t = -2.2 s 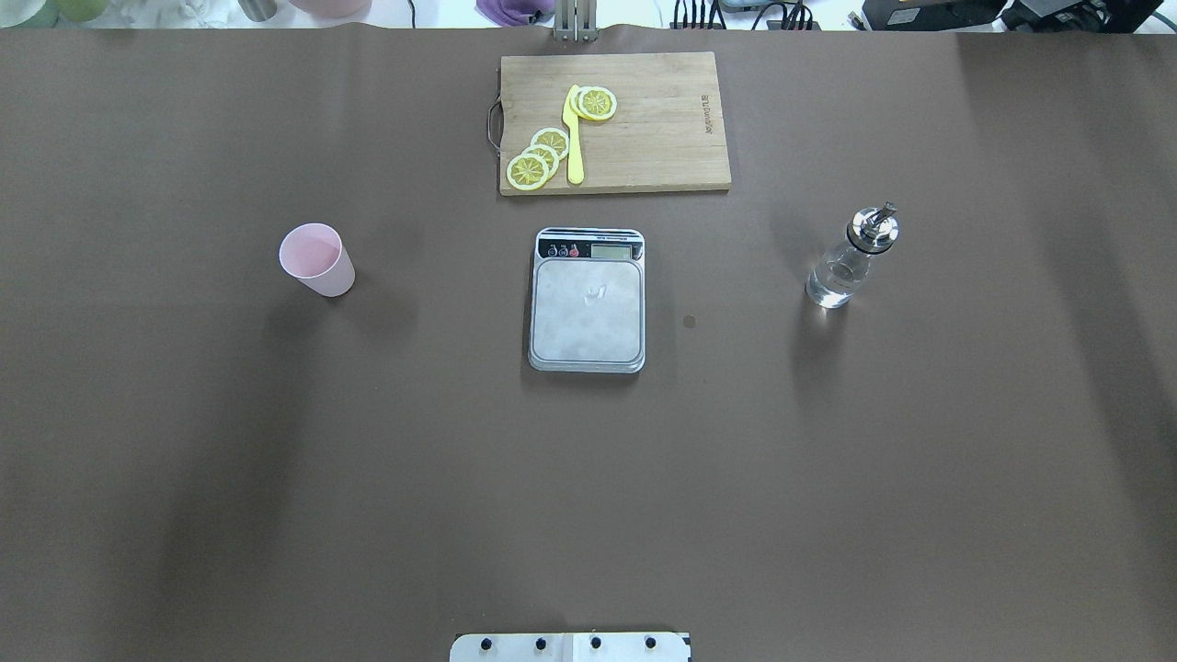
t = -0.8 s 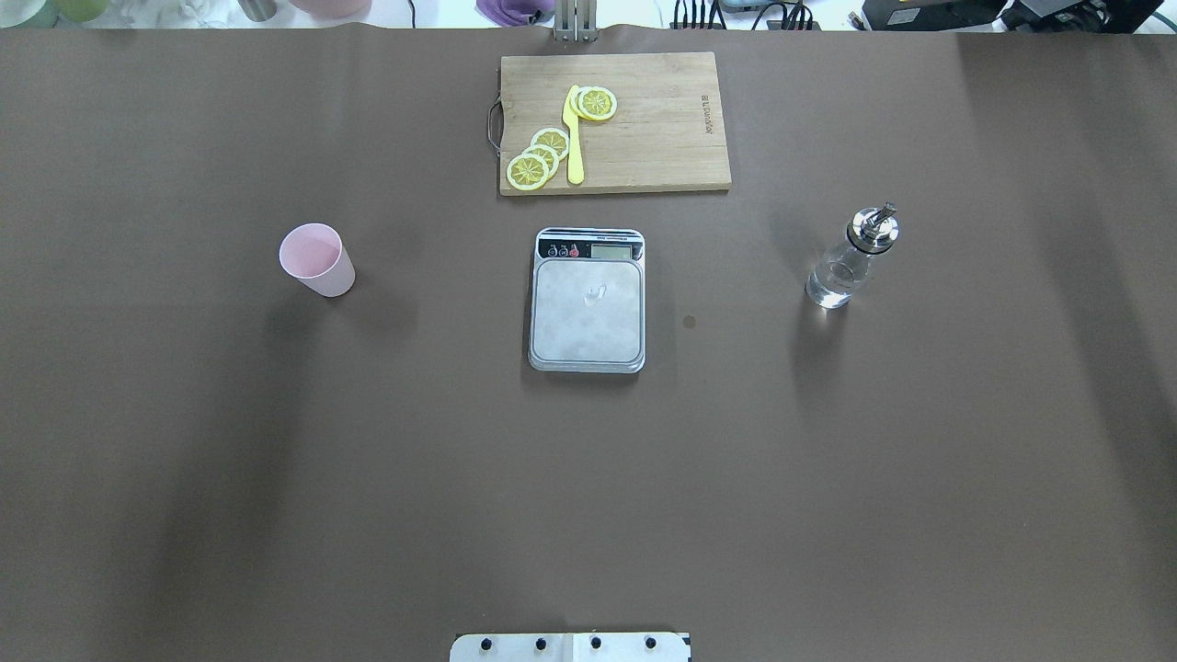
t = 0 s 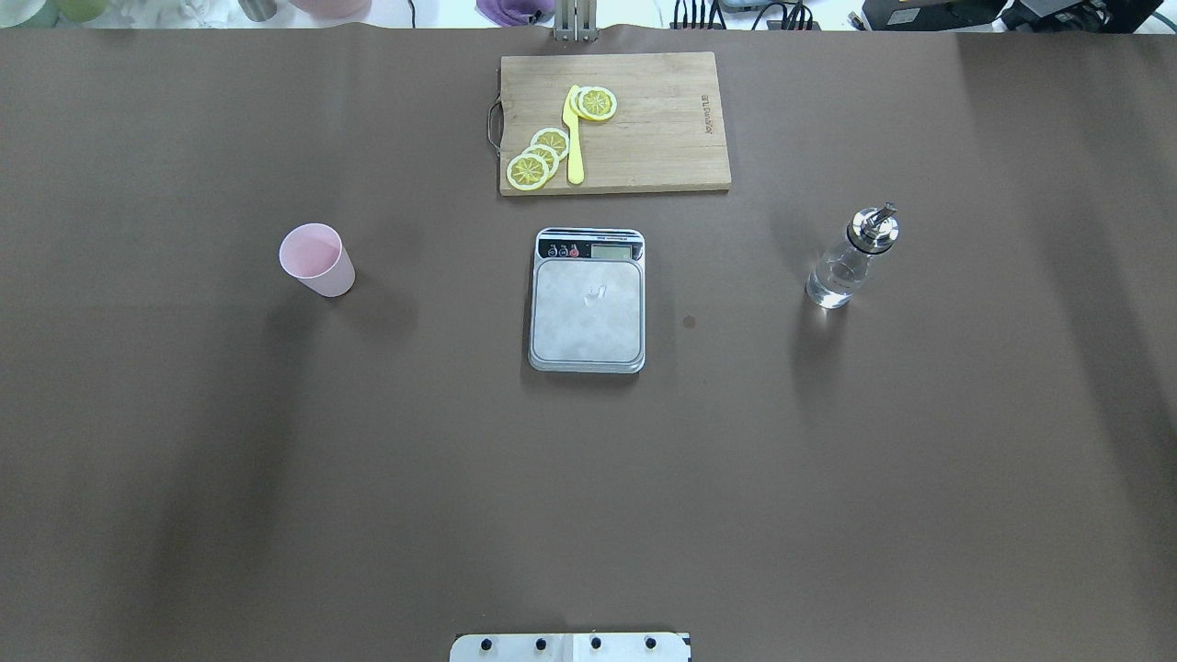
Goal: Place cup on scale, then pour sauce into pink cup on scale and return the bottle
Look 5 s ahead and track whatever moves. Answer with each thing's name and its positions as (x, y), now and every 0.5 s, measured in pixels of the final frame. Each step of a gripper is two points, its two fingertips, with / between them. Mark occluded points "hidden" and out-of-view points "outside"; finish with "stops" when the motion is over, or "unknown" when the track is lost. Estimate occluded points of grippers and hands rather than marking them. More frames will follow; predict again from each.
robot's left gripper: outside outside outside outside outside outside outside/(79, 175) (137, 214)/(209, 197) (214, 234)/(280, 219) (249, 248)/(305, 237) (268, 260)/(311, 252)

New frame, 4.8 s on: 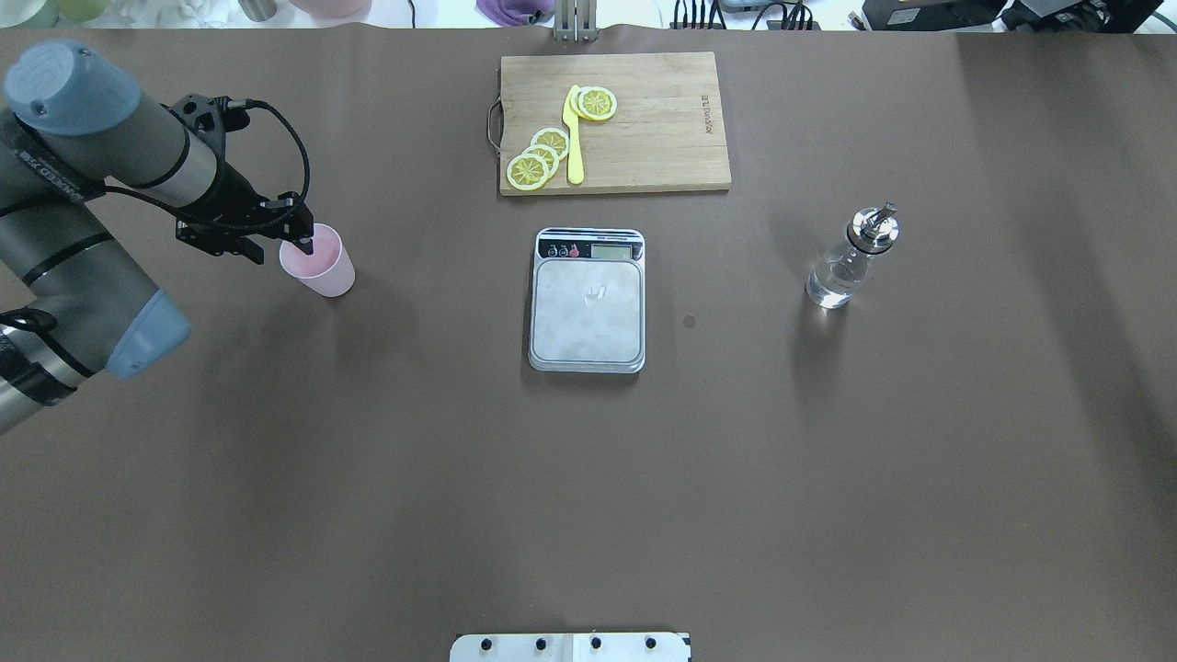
pink plastic cup: (318, 259) (321, 259) (324, 257) (332, 229) (410, 217) (517, 240) (571, 258) (584, 283) stops
robot's left gripper: (261, 256)/(311, 246) (276, 264)/(312, 258) (295, 261)/(299, 260) (293, 238)/(295, 237) (376, 218)/(378, 217) (494, 253)/(496, 253) (547, 267)/(548, 266) (557, 293)/(559, 292) (558, 300)/(560, 299) (557, 300)/(560, 298) (536, 297)/(580, 276)

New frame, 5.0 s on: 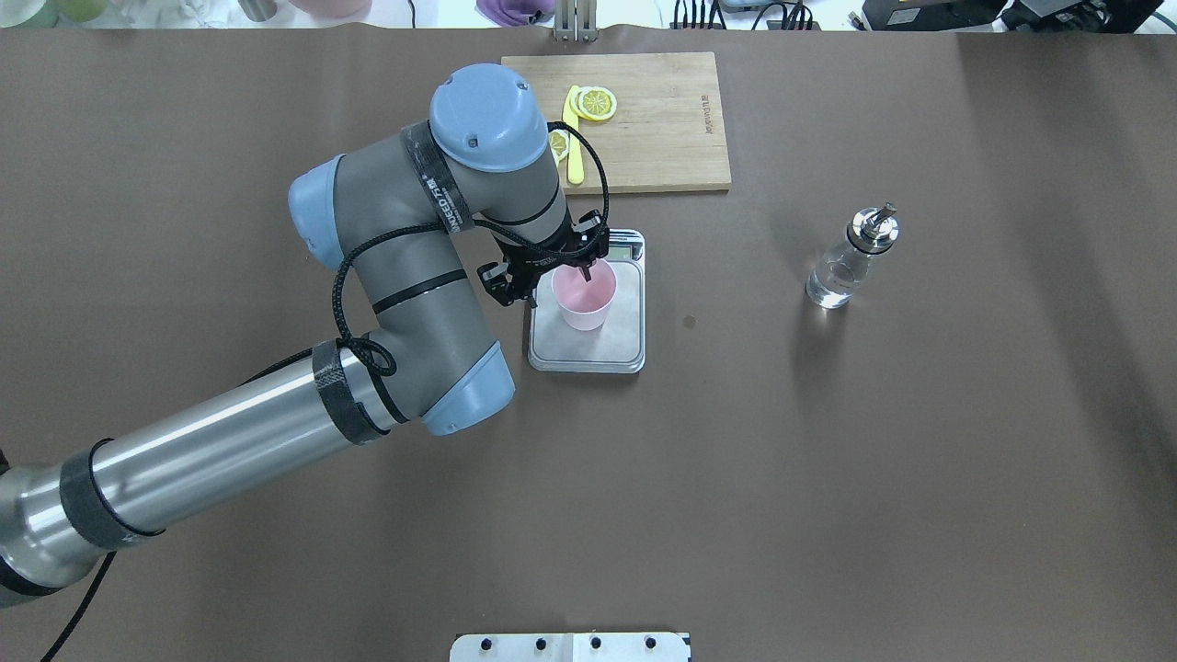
robot's left gripper: (537, 297)/(579, 277) (511, 291)/(578, 258) (440, 267)/(512, 232) (325, 237)/(405, 209) (285, 224)/(367, 198) stops
robot's right gripper: outside outside outside (1073, 177)/(1148, 162) (936, 249)/(1018, 233) (883, 295)/(963, 280) (878, 296)/(952, 281) (857, 287)/(926, 270) (845, 293)/(910, 276) (830, 292)/(896, 275) (825, 286)/(890, 269)

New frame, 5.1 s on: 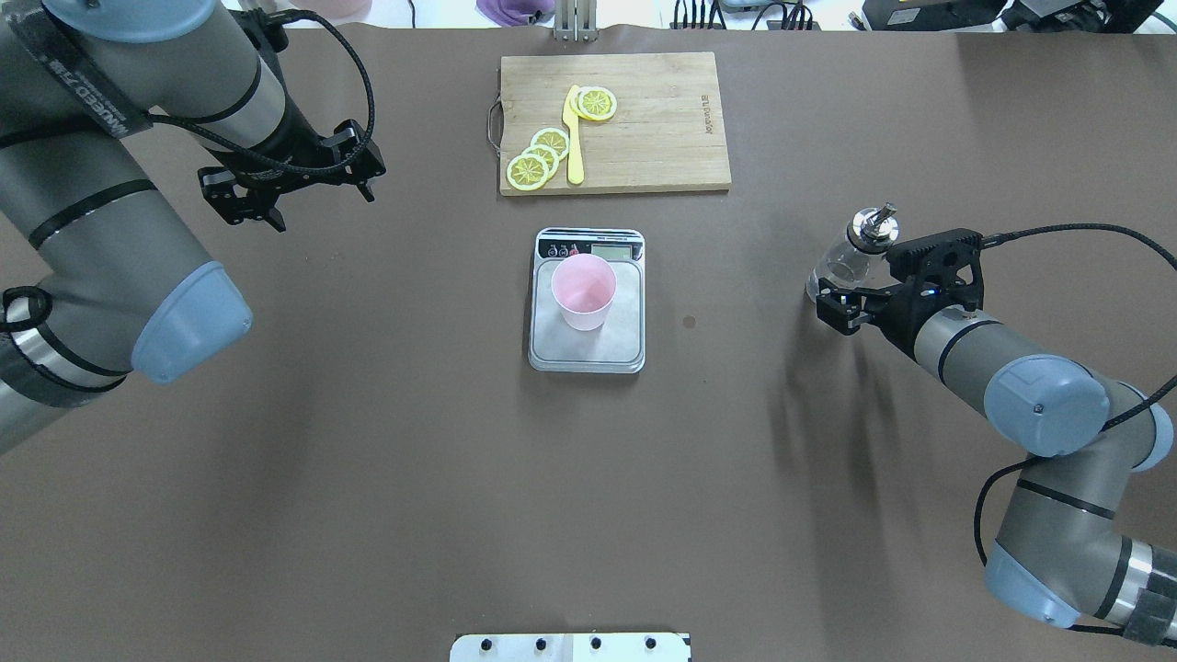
glass bottle with metal spout: (850, 259) (850, 259) (850, 259) (850, 259) (847, 258) (832, 247) (845, 209) (829, 194) (780, 191) (760, 188) (752, 194)
robot's right gripper: (822, 285)/(887, 267) (813, 282)/(878, 265) (816, 281)/(879, 264) (813, 274)/(875, 258) (809, 268)/(865, 254) (801, 249)/(846, 238) (816, 213)/(862, 199) (828, 196)/(875, 172) (768, 200)/(817, 174) (742, 197)/(790, 171) (748, 203)/(792, 169)

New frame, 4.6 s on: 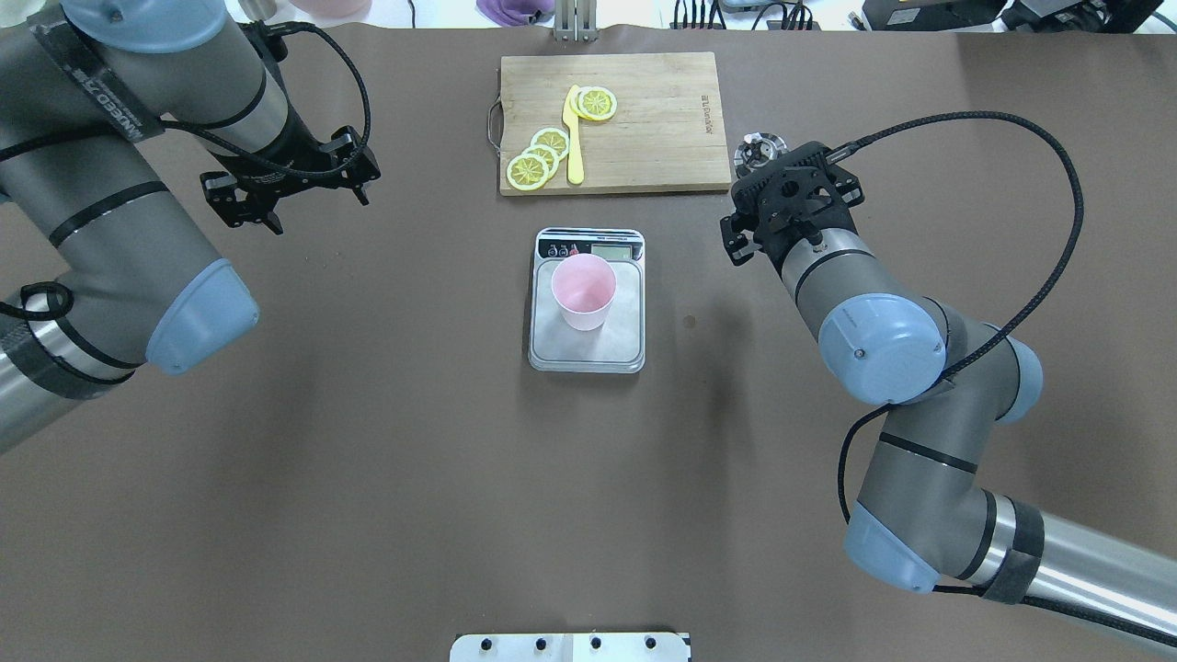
glass bottle with metal spout: (758, 188) (752, 194) (746, 201) (740, 210) (733, 223) (729, 230) (724, 231) (722, 222) (715, 218) (712, 217) (703, 215)
robot's left gripper: (282, 224)/(360, 199) (274, 215)/(353, 190) (177, 176)/(263, 164) (67, 163)/(157, 167) (39, 168)/(130, 173) (27, 167)/(118, 173) (19, 164)/(110, 171) stops
robot's right gripper: (741, 198)/(789, 171) (750, 203)/(794, 170) (751, 208)/(792, 173) (740, 216)/(775, 179) (727, 233)/(756, 199) (726, 239)/(748, 205) (725, 238)/(740, 204) (726, 226)/(734, 192) (723, 222)/(730, 188) (720, 218)/(725, 186) (709, 219)/(721, 186)

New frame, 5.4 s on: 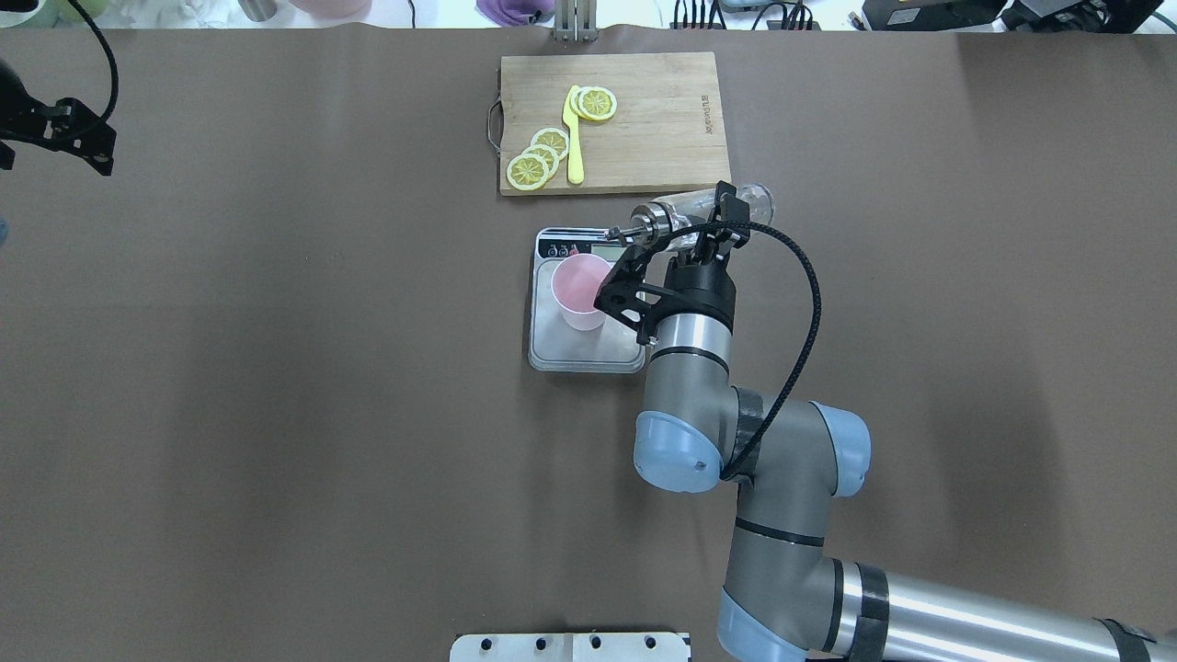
glass bottle with metal spout: (701, 213) (736, 224) (791, 222) (876, 208) (913, 206) (931, 217) (928, 223) (919, 227) (907, 230) (900, 232) (898, 234)
robot's left gripper: (13, 160)/(105, 167) (17, 150)/(108, 158) (17, 144)/(108, 151) (16, 139)/(109, 146) (9, 130)/(103, 139) stops
robot's right gripper: (698, 221)/(726, 189) (732, 223)/(775, 196) (780, 209)/(831, 191) (847, 201)/(899, 190) (873, 205)/(922, 203) (895, 218)/(943, 217) (894, 228)/(941, 227) (886, 231)/(933, 229) (875, 228)/(921, 227) (867, 230)/(933, 228) (865, 231)/(930, 231)

